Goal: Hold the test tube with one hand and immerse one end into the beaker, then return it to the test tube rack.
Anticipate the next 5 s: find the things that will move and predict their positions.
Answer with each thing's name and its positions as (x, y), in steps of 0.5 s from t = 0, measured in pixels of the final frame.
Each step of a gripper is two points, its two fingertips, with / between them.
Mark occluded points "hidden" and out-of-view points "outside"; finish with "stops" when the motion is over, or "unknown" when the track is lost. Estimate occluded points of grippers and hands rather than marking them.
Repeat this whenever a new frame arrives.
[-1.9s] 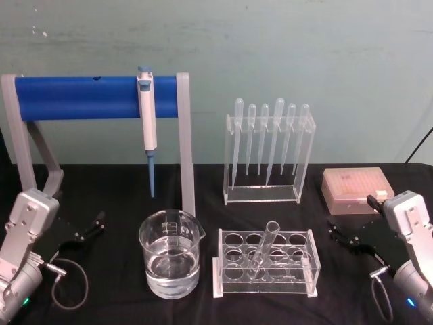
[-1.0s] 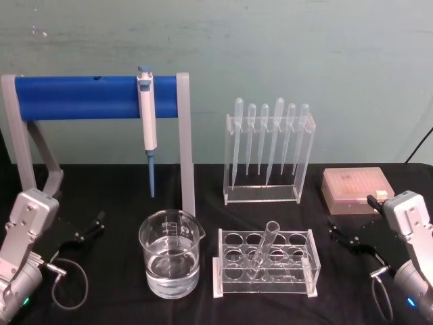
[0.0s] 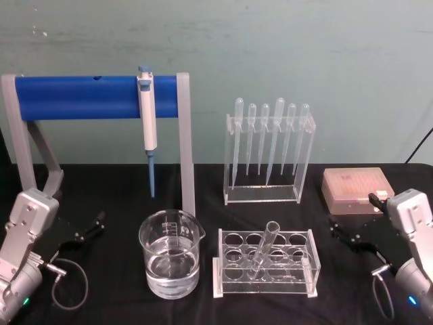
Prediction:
clear glass test tube: (263, 250) (263, 250) (263, 250) (263, 250) (263, 250) (263, 250) (263, 250) (263, 250) (264, 250) (265, 243) (265, 229)
robot's right gripper: (333, 219)/(370, 198) (339, 205)/(378, 184) (341, 248)/(369, 215) (304, 294)/(320, 247) (273, 276)/(287, 230) (257, 260)/(272, 216) (255, 259)/(270, 216) (257, 250)/(267, 223) (262, 241)/(266, 231) (263, 239)/(266, 228) (261, 220)/(265, 209)

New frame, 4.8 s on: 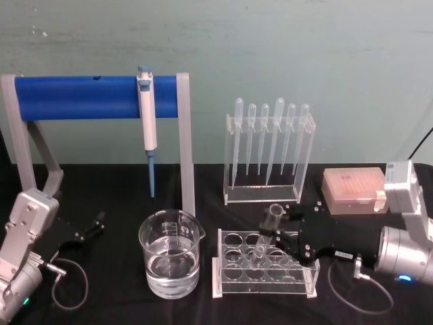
clear glass test tube: (266, 236) (264, 219) (252, 203) (232, 189) (215, 189) (200, 201) (184, 212) (182, 225) (183, 239) (185, 241) (183, 238)
robot's right gripper: (263, 228)/(266, 218) (261, 207)/(264, 196) (254, 192)/(257, 181) (232, 174)/(236, 163) (203, 166)/(207, 155) (175, 175)/(178, 164) (174, 196)/(177, 186) (177, 215)/(180, 204) (176, 229)/(178, 219) (178, 231)/(180, 221) (177, 228)/(179, 217)

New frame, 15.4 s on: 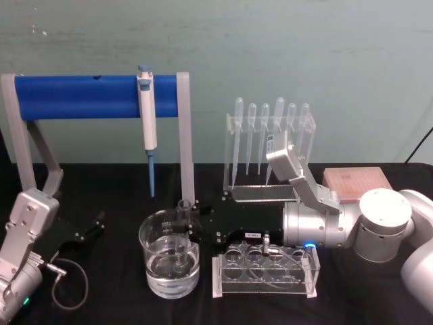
clear glass test tube: (181, 236) (181, 236) (180, 227) (180, 207) (180, 182) (202, 163) (236, 162) (264, 179) (271, 200) (274, 214) (272, 220)
robot's right gripper: (175, 225)/(178, 215) (175, 226)/(178, 215) (175, 217)/(178, 207) (171, 195)/(174, 185) (175, 167)/(178, 157) (193, 140)/(196, 131) (233, 143)/(236, 133) (264, 161)/(267, 152) (269, 187)/(272, 177) (272, 202)/(275, 192) (270, 206)/(274, 196)

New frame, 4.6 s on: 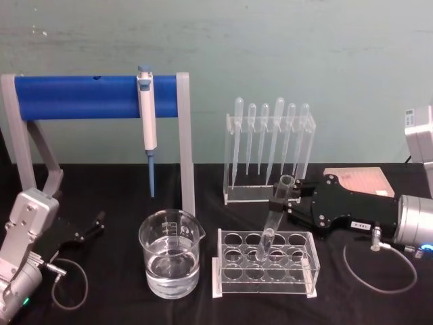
clear glass test tube: (275, 217) (271, 221) (268, 228) (265, 236) (263, 241) (263, 244) (262, 246) (261, 248) stops
robot's right gripper: (272, 203)/(275, 193) (269, 206)/(273, 197) (264, 216)/(267, 206) (261, 223)/(264, 213) (259, 229)/(262, 220) (259, 232)/(262, 222) (258, 233)/(262, 219) (254, 240)/(265, 207) (258, 213)/(275, 169) (299, 171)/(333, 151) (314, 175)/(352, 163)

